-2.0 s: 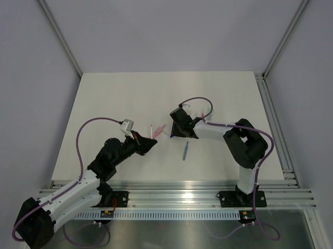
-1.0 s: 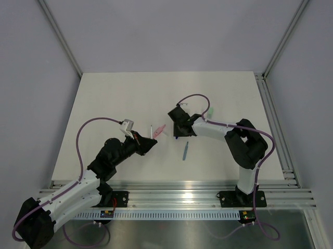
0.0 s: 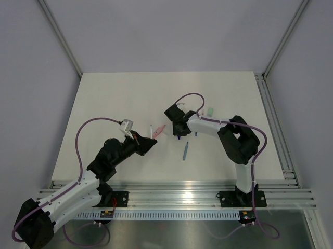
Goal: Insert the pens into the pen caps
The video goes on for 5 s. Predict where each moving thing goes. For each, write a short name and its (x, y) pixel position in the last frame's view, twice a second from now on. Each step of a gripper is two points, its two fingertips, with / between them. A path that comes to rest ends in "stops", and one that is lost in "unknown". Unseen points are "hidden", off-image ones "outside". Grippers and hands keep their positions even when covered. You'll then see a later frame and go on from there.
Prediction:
white pen: (151, 133) (156, 135) (167, 134) (173, 131) (173, 132) (173, 132) (173, 132) (172, 138) (168, 146) (163, 153) (164, 149)
dark blue pen cap: (179, 137) (182, 125) (185, 118) (181, 118) (177, 119) (175, 121) (174, 124) (173, 130) (168, 138) (164, 145) (165, 142)
robot's left gripper: (156, 140)/(156, 140) (157, 141)/(158, 141) (174, 137)/(174, 137) (177, 139)/(177, 140) (177, 139)/(177, 140) (177, 140)/(177, 140) (177, 140)/(177, 140) (176, 145)/(176, 145) (171, 153)/(171, 153) (166, 158)/(166, 158) (166, 151)/(168, 152)
robot's right gripper: (179, 135)/(180, 134) (182, 131)/(183, 131) (187, 115)/(187, 115) (182, 111)/(183, 111) (175, 115)/(176, 115) (176, 117)/(176, 117) (174, 120)/(175, 120) (174, 126)/(175, 126) (169, 135)/(169, 135) (164, 142)/(165, 142) (162, 141)/(163, 141)

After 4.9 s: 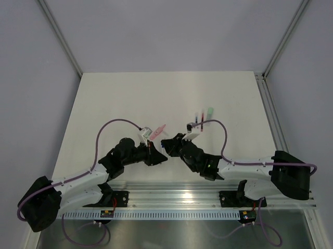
white pen: (162, 153) (180, 125) (189, 127) (191, 129) (192, 129) hidden hidden hidden hidden hidden hidden
dark blue pen cap: (163, 145) (181, 117) hidden hidden hidden hidden hidden hidden hidden hidden hidden
light blue pen: hidden (185, 151) (185, 151) (185, 151) (185, 151) (185, 148) (185, 140) (185, 131) (180, 133) (173, 133) (165, 129)
robot's left gripper: (166, 157)/(167, 157) (166, 136)/(172, 139) (166, 136)/(172, 139) (166, 136)/(172, 139) (165, 136)/(171, 138) (161, 135)/(168, 137) (162, 134)/(168, 136) (168, 136)/(173, 138) (176, 140)/(180, 143) (178, 142)/(178, 142) (168, 132)/(168, 132)
robot's right gripper: (163, 141)/(164, 141) (183, 112)/(184, 113) (188, 116)/(189, 116) (189, 119)/(193, 119) (190, 116)/(195, 117) (186, 147)/(191, 147) (186, 147)/(187, 147) (187, 132)/(187, 132) (180, 131)/(180, 131) (176, 133)/(176, 133) (177, 135)/(180, 135)

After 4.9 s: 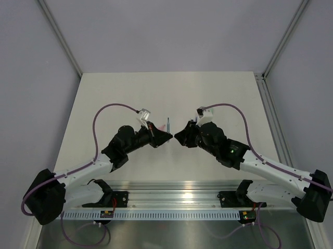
light blue pen: (168, 130) (153, 124) stops
clear pen cap: hidden (166, 133) (166, 133) (166, 133) (175, 140) (181, 144) (179, 145) (178, 148) (180, 154) (186, 160) (191, 165)
robot's left gripper: (172, 134)/(172, 134) (157, 128)/(158, 128) stops
robot's right gripper: (176, 135)/(179, 135) (172, 134)/(174, 133) (166, 130)/(169, 129) (165, 132)/(167, 131) (171, 137)/(172, 136) (177, 143)/(181, 141) (174, 142)/(177, 141) (170, 147)/(173, 145) (173, 155)/(176, 154) (177, 149)/(182, 148) (189, 167)/(196, 168)

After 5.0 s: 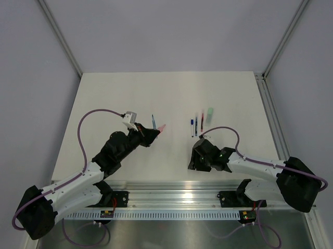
light blue pen: (155, 125) (155, 125) (155, 125) (155, 125) (155, 125) (155, 125) (155, 125) (162, 130) (167, 133) stops
clear pen cap: (191, 165) (189, 164) (188, 162) (187, 158) (186, 156) (185, 154) (185, 152) (175, 128) (168, 113) (167, 115) (168, 117)
robot's left gripper: (158, 130)/(159, 130) (159, 130)/(159, 130) (159, 130)/(159, 130) (159, 130)/(159, 130) (159, 130)/(159, 130) (159, 130)/(159, 130) (159, 131)/(159, 131) (164, 134)/(164, 134) (171, 139)/(171, 139) stops
robot's right gripper: (189, 167)/(196, 169) (185, 165)/(192, 166) (184, 160)/(191, 161) (184, 157)/(187, 157) (184, 154)/(186, 154) (183, 152)/(186, 152) (187, 151)/(187, 151) (177, 113)/(177, 113) (169, 107)/(169, 107) (169, 112)/(169, 112) (170, 113)/(170, 113)

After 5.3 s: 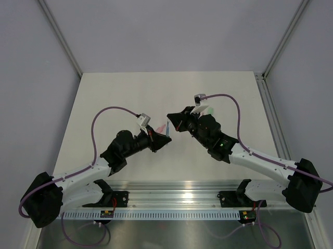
light blue pen: (168, 133) (168, 134) (168, 138) (166, 146) (167, 147) (170, 143) (178, 134) (185, 131) (189, 131) stops
clear pen cap: (168, 119) (168, 124) (169, 128) (167, 136) (168, 138) (171, 133) (175, 127) hidden hidden hidden hidden
robot's left gripper: (171, 138)/(171, 138) (170, 138)/(171, 138) (171, 142)/(171, 142) (169, 150)/(169, 150) (164, 158)/(164, 158) (162, 145)/(166, 147) (162, 133)/(168, 136) (159, 133)/(165, 134) (156, 133)/(162, 133) (149, 127)/(153, 127) (127, 125)/(134, 123)
robot's right gripper: (170, 115)/(170, 115) (168, 119)/(168, 119) (169, 125)/(169, 125) (168, 134)/(168, 134) (163, 144)/(163, 144) (164, 140)/(164, 140) (181, 121)/(181, 121) (184, 119)/(184, 119) (186, 122)/(190, 122) (176, 115)/(184, 115) (149, 132)/(163, 134)

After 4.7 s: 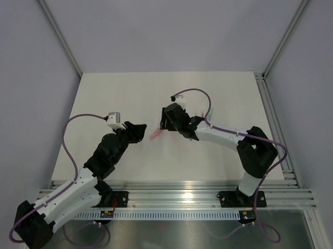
pink highlighter: (158, 132) (158, 132) hidden hidden hidden hidden (167, 133) (167, 137) (163, 140) (161, 141) (172, 132)
robot's left gripper: (140, 125)/(145, 124) (126, 126)/(133, 124) (128, 126)/(134, 124) (130, 125)/(136, 124) (133, 126)/(139, 125) (138, 128)/(144, 127) (155, 130)/(162, 132) (158, 131)/(165, 132) (160, 133)/(165, 133) (162, 134)/(164, 134) (159, 127)/(164, 129)
robot's right gripper: (162, 123)/(173, 124) (150, 133)/(163, 135) (152, 135)/(162, 136) (162, 139)/(169, 139) (163, 138)/(168, 138) (167, 139)/(170, 139) (172, 145)/(175, 145) (171, 146)/(174, 145) (166, 149)/(169, 148) (167, 151)/(170, 150) (178, 144)/(181, 143)

